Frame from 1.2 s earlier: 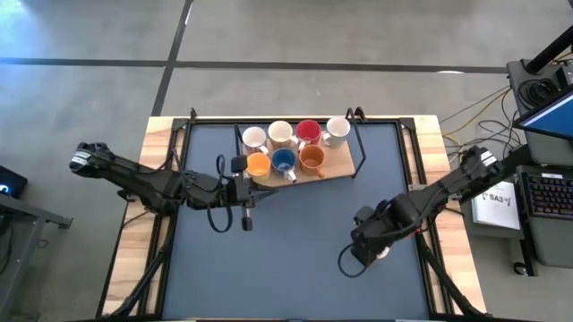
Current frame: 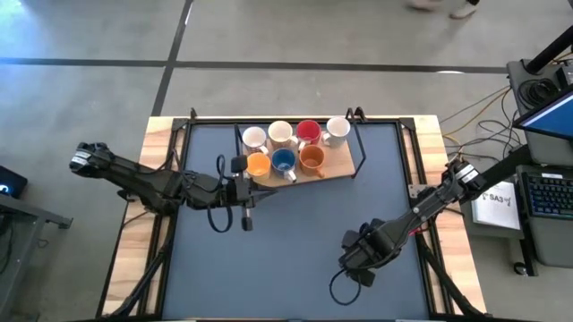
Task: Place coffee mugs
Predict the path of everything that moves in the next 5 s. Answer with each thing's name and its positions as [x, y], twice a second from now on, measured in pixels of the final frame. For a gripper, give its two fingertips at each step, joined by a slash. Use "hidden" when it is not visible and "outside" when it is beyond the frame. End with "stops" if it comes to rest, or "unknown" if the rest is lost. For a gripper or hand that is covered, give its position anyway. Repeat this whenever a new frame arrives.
robot's left gripper: [278, 190]/[278, 190] [278, 190]/[278, 190] [278, 190]/[278, 190] [278, 190]/[278, 190] [277, 190]/[277, 190] [277, 190]/[277, 190] [277, 190]/[277, 190] [277, 190]/[277, 190] [277, 191]/[277, 191] [263, 193]/[263, 193] [234, 180]/[234, 180]
robot's right gripper: [368, 258]/[368, 258] [351, 234]/[351, 234] [347, 200]/[347, 200] [349, 182]/[349, 182] [349, 170]/[349, 169] [347, 162]/[347, 162] [345, 164]/[344, 160] [340, 162]/[340, 161] [343, 162]/[343, 156] [336, 179]/[336, 170] [349, 186]/[349, 178]

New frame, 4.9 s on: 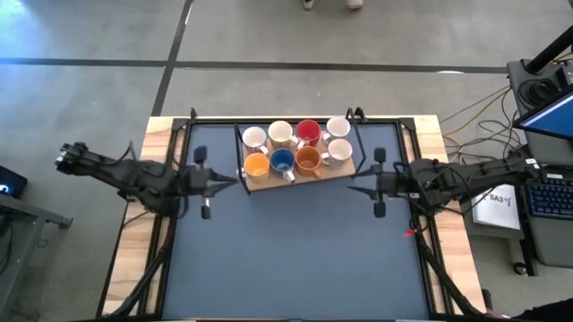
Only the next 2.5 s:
robot's left gripper: [240, 181]/[240, 181] [216, 174]/[216, 174] [209, 172]/[209, 172] [216, 179]/[216, 179] [223, 188]/[223, 188] [223, 188]/[223, 188]
robot's right gripper: [348, 186]/[348, 178] [357, 186]/[357, 178] [374, 181]/[374, 174] [373, 182]/[374, 177] [362, 190]/[362, 186] [362, 190]/[362, 186]

